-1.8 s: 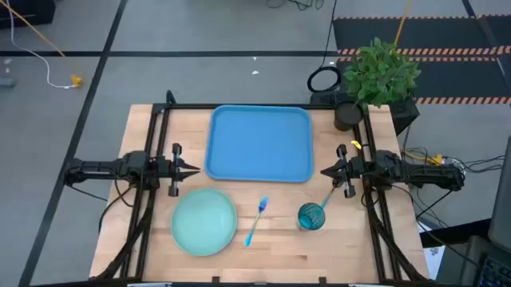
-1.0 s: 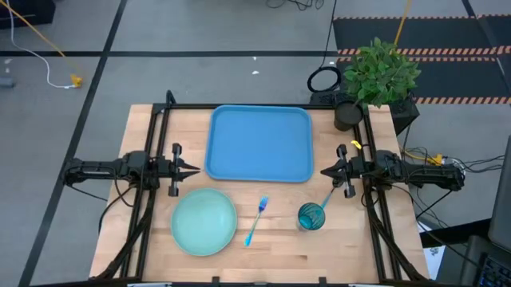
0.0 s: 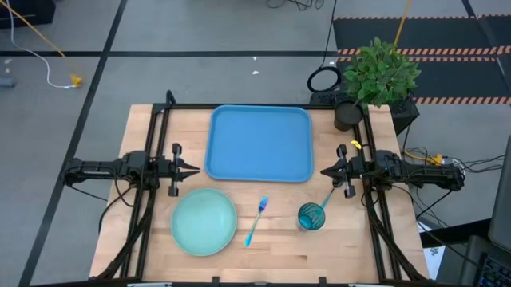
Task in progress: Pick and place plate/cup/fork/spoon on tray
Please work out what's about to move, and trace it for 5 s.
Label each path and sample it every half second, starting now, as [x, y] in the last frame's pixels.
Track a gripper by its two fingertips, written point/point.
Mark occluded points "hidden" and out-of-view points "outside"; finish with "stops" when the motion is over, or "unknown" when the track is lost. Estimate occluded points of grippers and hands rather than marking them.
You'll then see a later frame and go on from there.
robot's left gripper: [200, 170]/[200, 173] [200, 170]/[200, 173] [200, 170]/[200, 173] [200, 168]/[199, 171] [175, 152]/[174, 154] [184, 140]/[183, 143] [241, 158]/[241, 158] [283, 192]/[283, 192] [295, 209]/[292, 215] [303, 221]/[295, 229] [303, 218]/[295, 225]

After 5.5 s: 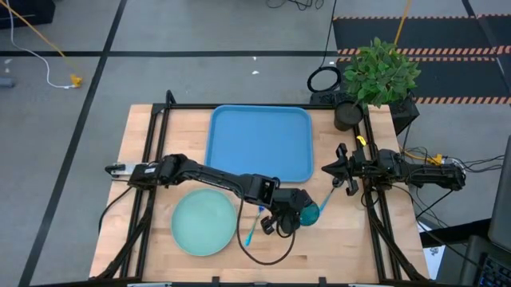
teal translucent cup: [307, 214] [291, 196] [262, 147] [238, 114] [228, 105] [222, 105] stops
robot's left gripper: [298, 222]/[297, 223] [285, 210]/[284, 211] [257, 159]/[256, 160] [236, 115]/[236, 116] [229, 99]/[229, 100] [226, 106]/[226, 107] [228, 108]/[228, 108] [228, 110]/[228, 111] [226, 107]/[227, 109] [224, 102]/[227, 107] [223, 98]/[226, 104]
robot's right gripper: [322, 169]/[322, 169] [322, 168]/[322, 168] [320, 163]/[320, 163] [320, 159]/[320, 159] [322, 157]/[322, 157] stops

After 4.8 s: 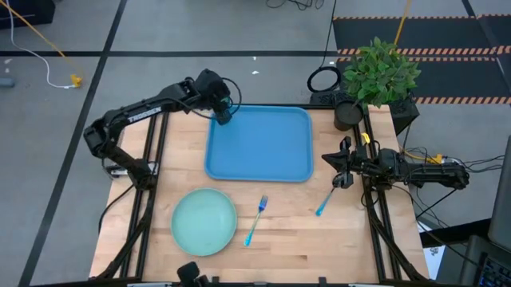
mint green plate: [204, 222] [204, 222] [204, 222] [204, 222] [204, 222] [204, 222] [205, 222] [206, 222] [206, 222] [208, 228] [221, 219]
robot's left gripper: [224, 98]/[227, 103] [228, 136]/[229, 143] [219, 205]/[218, 213] [205, 241]/[205, 254] [205, 248]/[205, 265] [206, 252]/[206, 258] [205, 255]/[205, 256] [206, 251]/[206, 260] [205, 254]/[205, 255] [203, 260]/[203, 260] [209, 254]/[209, 254]

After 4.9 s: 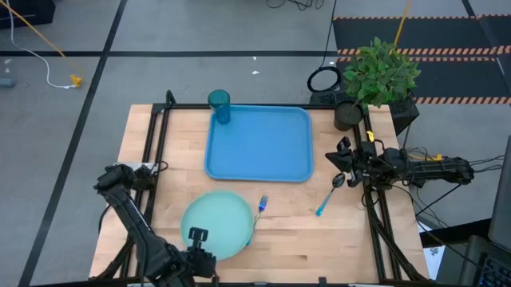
mint green plate: [217, 226] [237, 193] [257, 161] [258, 146] [262, 138] [260, 138] [257, 137] stops
robot's left gripper: [207, 259]/[207, 259] [223, 228]/[223, 228] [244, 194]/[244, 195] [250, 176]/[250, 176] [257, 166]/[257, 166] [256, 164]/[256, 164] [253, 163]/[253, 163] [253, 160]/[253, 164] [246, 158]/[246, 164] [232, 178]/[232, 184] [228, 185]/[228, 191]
robot's right gripper: [326, 155]/[326, 155] [322, 161]/[322, 161] [322, 164]/[322, 164] [322, 164]/[322, 164] [321, 165]/[321, 165] [321, 166]/[321, 166] [320, 165]/[320, 165] [313, 168]/[313, 168] [290, 191]/[290, 191] [252, 223]/[252, 222] [247, 223]/[249, 219]

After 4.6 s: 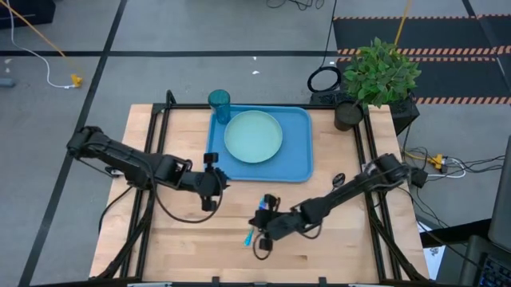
fork with blue handle: [256, 221] [258, 220] [260, 220] [261, 219] [261, 219] [261, 219] [260, 219] [266, 219] [270, 220] stops
robot's left gripper: [230, 179]/[230, 185] [228, 186]/[227, 192] [227, 190]/[226, 196] [227, 191]/[226, 197] [227, 191]/[227, 197] [229, 190]/[228, 196] [229, 190]/[228, 196] [229, 190]/[228, 196] [229, 188]/[228, 194] [232, 182]/[231, 188] [233, 181]/[233, 187]
robot's right gripper: [249, 222]/[249, 221] [249, 225]/[250, 221] [267, 228]/[268, 223] [254, 226]/[258, 221] [257, 218]/[263, 215] [260, 213]/[266, 210] [261, 212]/[265, 209] [268, 213]/[271, 210] [268, 211]/[272, 209] [268, 213]/[271, 211] [272, 212]/[274, 211]

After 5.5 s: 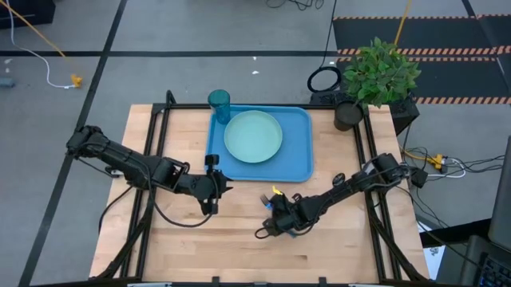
fork with blue handle: [279, 216] [286, 207] [289, 175] [287, 148] [289, 143] [289, 143] [287, 143] stops
robot's left gripper: [233, 181]/[233, 187] [233, 181]/[232, 187] [234, 172]/[234, 178] [235, 167]/[235, 173] [239, 167]/[239, 173] stops
robot's right gripper: [275, 213]/[276, 213] [276, 210]/[277, 210] [284, 166]/[284, 166] [288, 138]/[289, 138] [287, 138]/[287, 138] [286, 138]/[286, 138] [286, 136]/[286, 136] [282, 138]/[283, 138] [281, 137]/[282, 137] [281, 134]/[283, 134] [284, 148]/[286, 147]

